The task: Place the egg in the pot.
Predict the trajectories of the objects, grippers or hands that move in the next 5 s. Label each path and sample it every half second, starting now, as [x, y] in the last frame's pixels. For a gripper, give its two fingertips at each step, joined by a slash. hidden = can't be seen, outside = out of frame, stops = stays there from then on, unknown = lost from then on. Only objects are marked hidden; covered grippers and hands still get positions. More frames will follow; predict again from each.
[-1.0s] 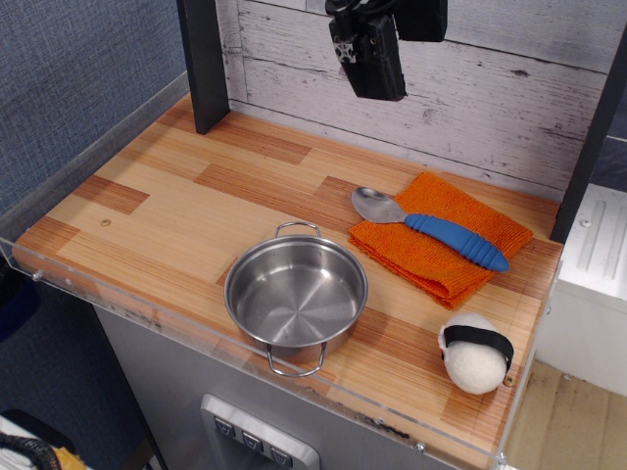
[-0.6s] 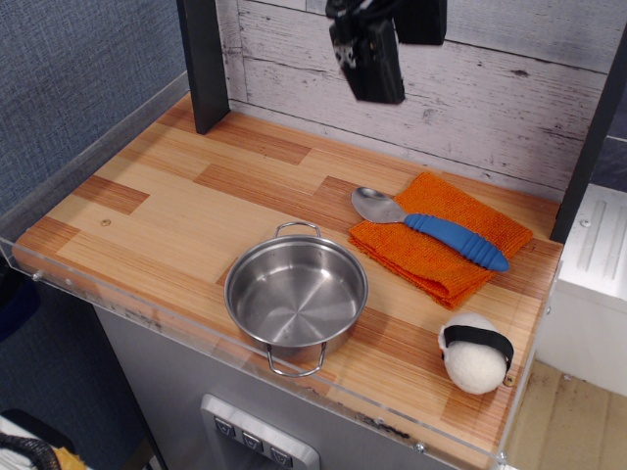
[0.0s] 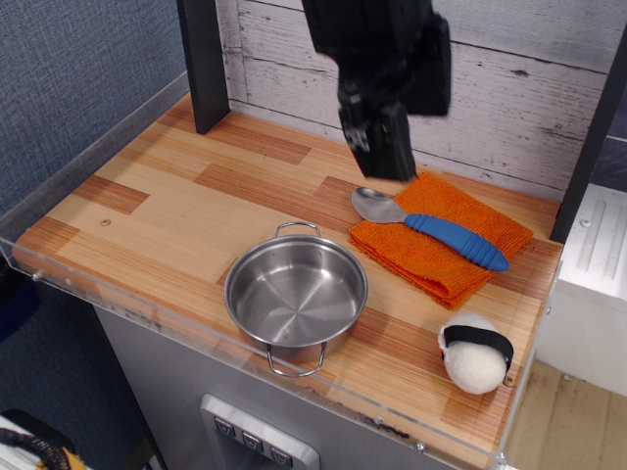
white plush egg with black band: [475, 352] [475, 352] [475, 352] [484, 350] [493, 347] [500, 352] [505, 352] [467, 286] [429, 221] [346, 220] [286, 258]
black robot gripper: [394, 178]/[431, 114] [417, 248]/[464, 185] [440, 316]/[497, 262] [444, 338]/[503, 285] [449, 359]/[509, 307] [470, 372]/[518, 330] [476, 373]/[517, 334] [436, 314]/[482, 274] [397, 256]/[447, 213] [314, 255]/[363, 214] [257, 293]/[306, 254]

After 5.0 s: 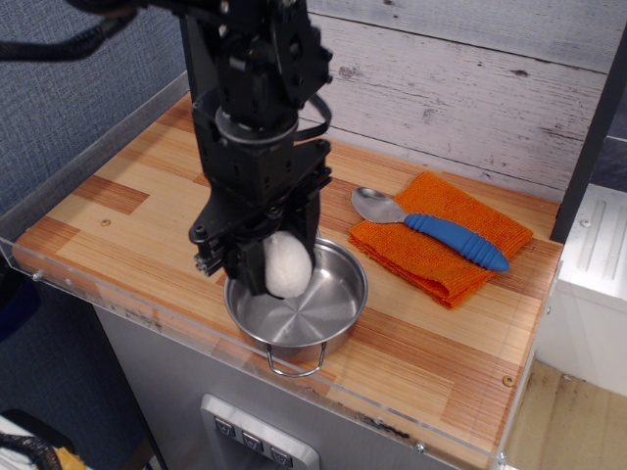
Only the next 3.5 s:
white plush egg with black band: [286, 258] [295, 276] [305, 300] [312, 309] stops
black robot gripper: [257, 293]/[306, 254] [267, 305]/[312, 271] [278, 328]/[321, 292] [281, 334]/[332, 291] [280, 328]/[334, 287] [274, 273]/[333, 223] [279, 247]/[341, 186] [279, 247]/[341, 186]

